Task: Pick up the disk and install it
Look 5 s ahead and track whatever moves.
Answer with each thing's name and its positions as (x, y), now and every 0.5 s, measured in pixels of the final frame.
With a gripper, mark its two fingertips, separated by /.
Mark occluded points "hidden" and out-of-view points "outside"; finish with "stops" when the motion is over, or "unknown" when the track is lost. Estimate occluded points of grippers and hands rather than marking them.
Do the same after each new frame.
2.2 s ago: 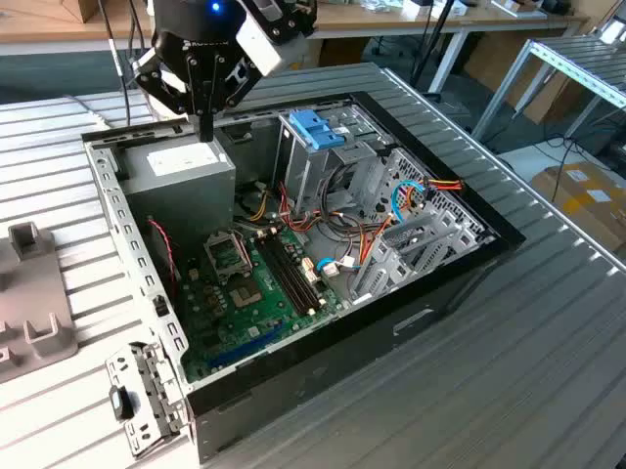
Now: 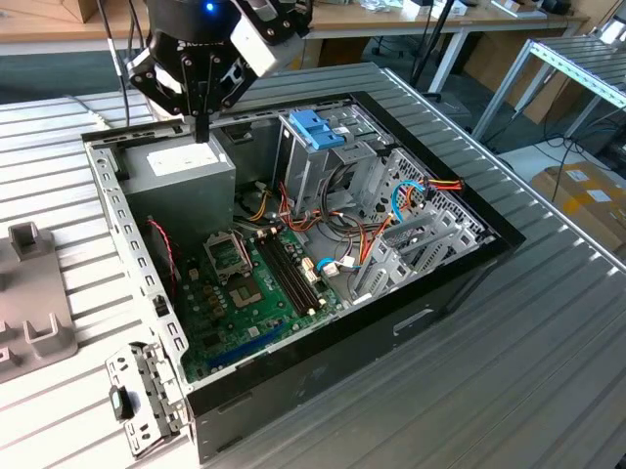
gripper: (202, 141)/(201, 142) (200, 142)/(200, 142) (199, 142)/(198, 142) (191, 144)/(191, 144) (191, 144)/(190, 144) (190, 144)/(189, 144) (188, 144)/(187, 144) stops

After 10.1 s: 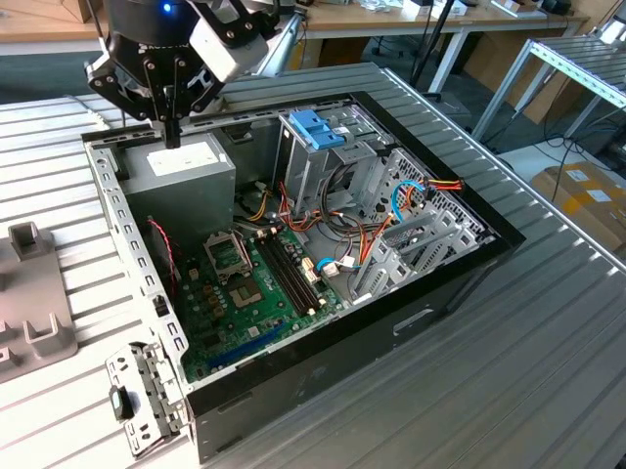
gripper: (173, 147)/(172, 147) (172, 148)/(171, 148) (171, 148)/(170, 148) (169, 148)/(169, 148) (168, 148)/(168, 148) (166, 149)/(166, 149) (165, 149)/(164, 149) (164, 149)/(163, 149) (162, 150)/(162, 150) stops

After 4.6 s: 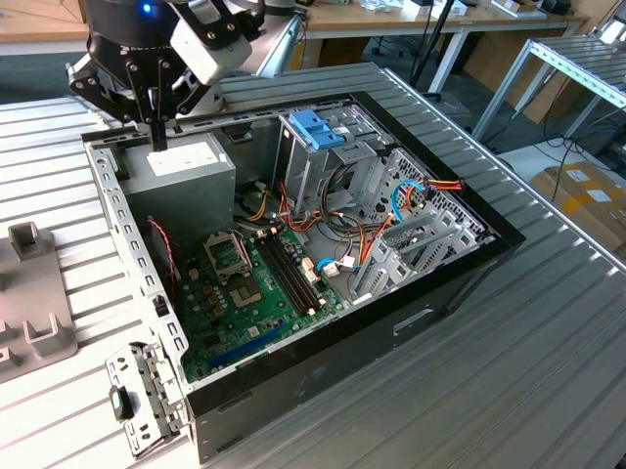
gripper: (160, 150)/(159, 150) (159, 150)/(158, 150) (157, 151)/(156, 151) (155, 151)/(155, 151) (153, 151)/(153, 151) (152, 152)/(152, 152) (151, 152)/(150, 152) (150, 152)/(149, 152) (148, 153)/(147, 153) stops

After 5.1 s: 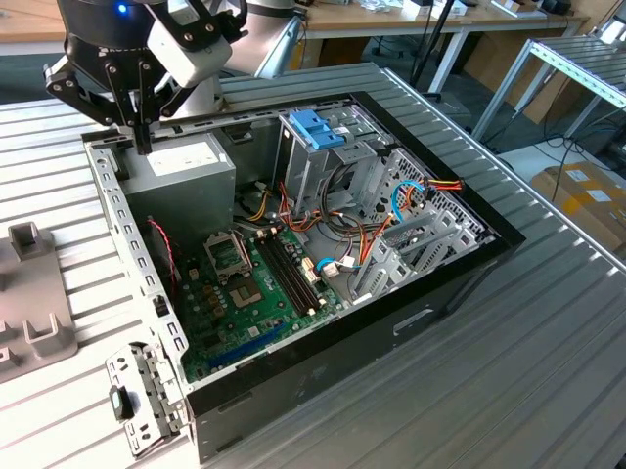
gripper: (145, 153)/(144, 153) (143, 154)/(142, 154) (141, 154)/(141, 154) (140, 154)/(139, 154) (139, 154)/(138, 155) (138, 155)/(137, 155) (136, 155)/(136, 155) (134, 155)/(133, 155) stops

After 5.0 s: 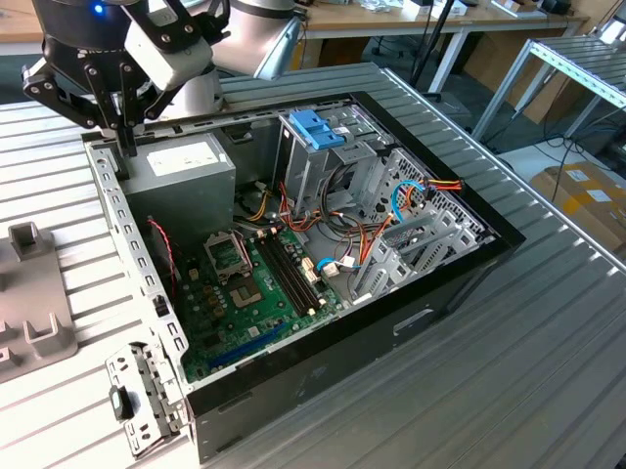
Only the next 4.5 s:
gripper: (130, 156)/(129, 156) (128, 157)/(127, 157) (126, 157)/(126, 157) (125, 157)/(124, 157) (123, 158)/(123, 158) (122, 158)/(121, 158) (119, 158)/(119, 159) stops

